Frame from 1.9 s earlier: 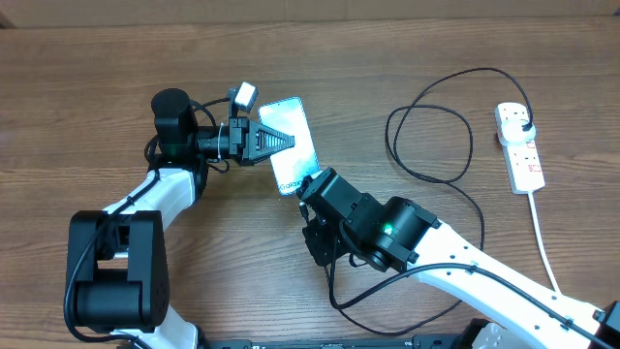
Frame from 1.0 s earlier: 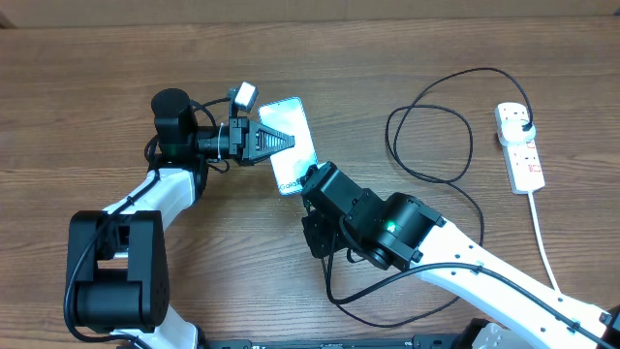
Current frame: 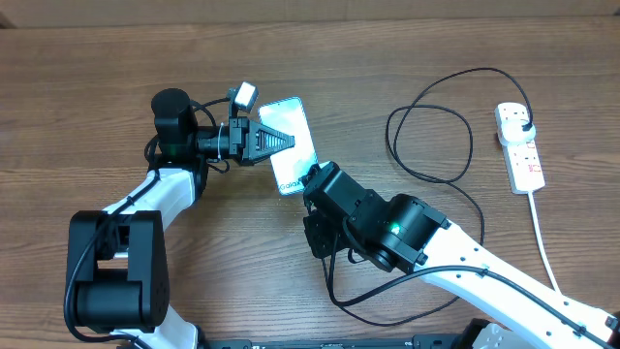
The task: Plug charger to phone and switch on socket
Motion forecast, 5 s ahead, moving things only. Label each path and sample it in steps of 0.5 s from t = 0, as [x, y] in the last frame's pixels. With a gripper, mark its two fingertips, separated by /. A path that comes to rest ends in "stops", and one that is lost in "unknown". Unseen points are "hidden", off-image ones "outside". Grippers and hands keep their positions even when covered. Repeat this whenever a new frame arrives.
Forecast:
robot's right gripper: [315, 226]/[315, 226] [313, 225]/[313, 225] [313, 225]/[313, 225] [312, 226]/[312, 226] [310, 225]/[310, 225] [313, 218]/[313, 218] [316, 221]/[316, 221] [316, 222]/[316, 222] [315, 221]/[315, 221] [310, 215]/[314, 213] [308, 214]/[319, 209]

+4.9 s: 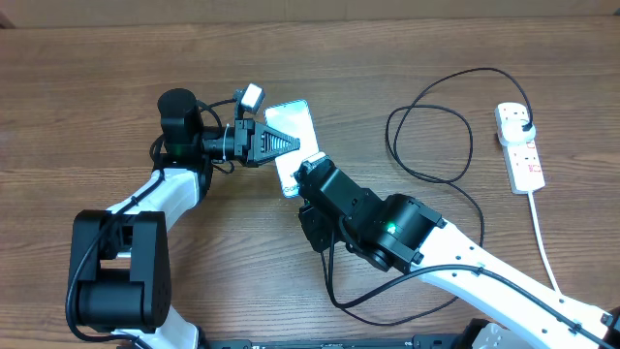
Galaxy smartphone: [294, 148] [294, 148] [290, 145] [305, 145] [331, 155] [326, 171] [316, 172] [317, 177] [315, 181] stops
black charger cable plug: [306, 201] [306, 201] [302, 199] [316, 196] [341, 206] [336, 217] [325, 216] [322, 220] [320, 223] [315, 221] [315, 219]
robot's left gripper: [298, 144]/[298, 144] [298, 144]/[298, 144] [296, 142]/[296, 142] [303, 140]/[303, 140] [339, 153]/[339, 153] [327, 169]/[327, 169] [315, 167]/[316, 167] [318, 171]/[319, 171] [318, 184]/[326, 180] [302, 179]/[323, 171] [298, 176]/[325, 170]
robot's right gripper: [306, 216]/[320, 208] [310, 213]/[316, 210] [307, 206]/[308, 206] [303, 199]/[314, 194] [332, 225]/[380, 200] [368, 227]/[427, 214] [370, 218]/[430, 210] [354, 192]/[412, 187] [348, 148]/[406, 154] [399, 142]/[454, 165] [411, 135]/[460, 167]

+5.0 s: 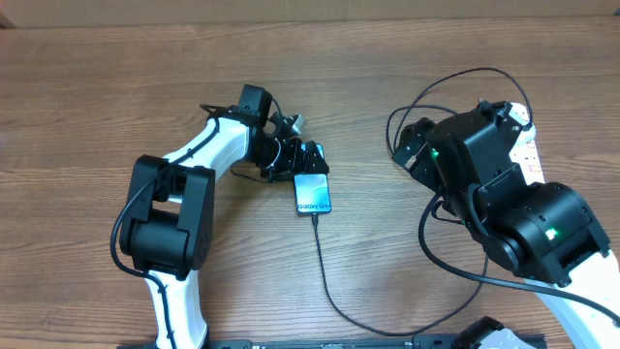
robot's left gripper: [298, 176]/[325, 170] [285, 169]/[319, 164] [231, 139]/[272, 134] [126, 120]/[191, 108] [64, 168]/[137, 142] [63, 168]/[136, 142] [65, 175]/[138, 150] [66, 175]/[138, 150] [45, 197]/[121, 167] outside/[56, 276] outside
robot's right gripper: [411, 135]/[460, 167] [421, 126]/[467, 160] [539, 127]/[542, 131] [533, 148]/[533, 148] [532, 141]/[532, 142] [532, 145]/[532, 145] [530, 145]/[530, 145] [529, 147]/[529, 147] [518, 148]/[518, 148] outside outside

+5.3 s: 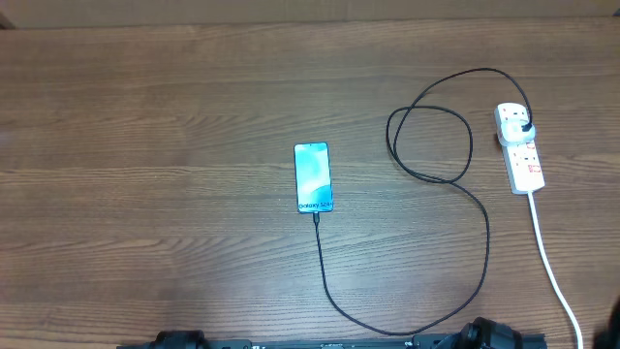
robot's left gripper: outside [40, 329]/[93, 295] [110, 219]/[146, 194] [135, 211]/[174, 191] [152, 214]/[191, 196] stops
robot's right gripper: outside outside outside outside outside outside outside outside [489, 229]/[504, 222] [471, 217]/[499, 214] [462, 223]/[485, 237]

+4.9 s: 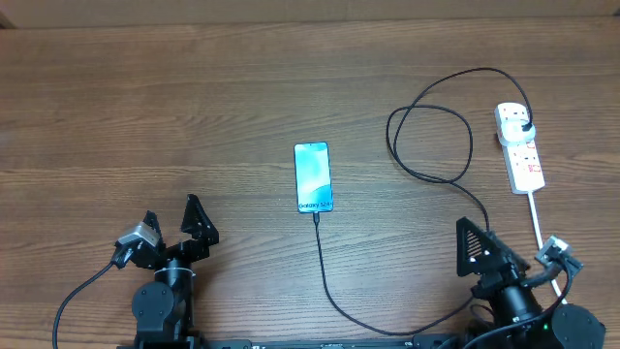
robot's right gripper: [462, 220]/[485, 231] [467, 208]/[505, 215] [447, 196]/[491, 191] [447, 194]/[493, 188] [441, 197]/[488, 192] [441, 197]/[489, 191] [447, 195]/[495, 192] [453, 193]/[503, 193] stops

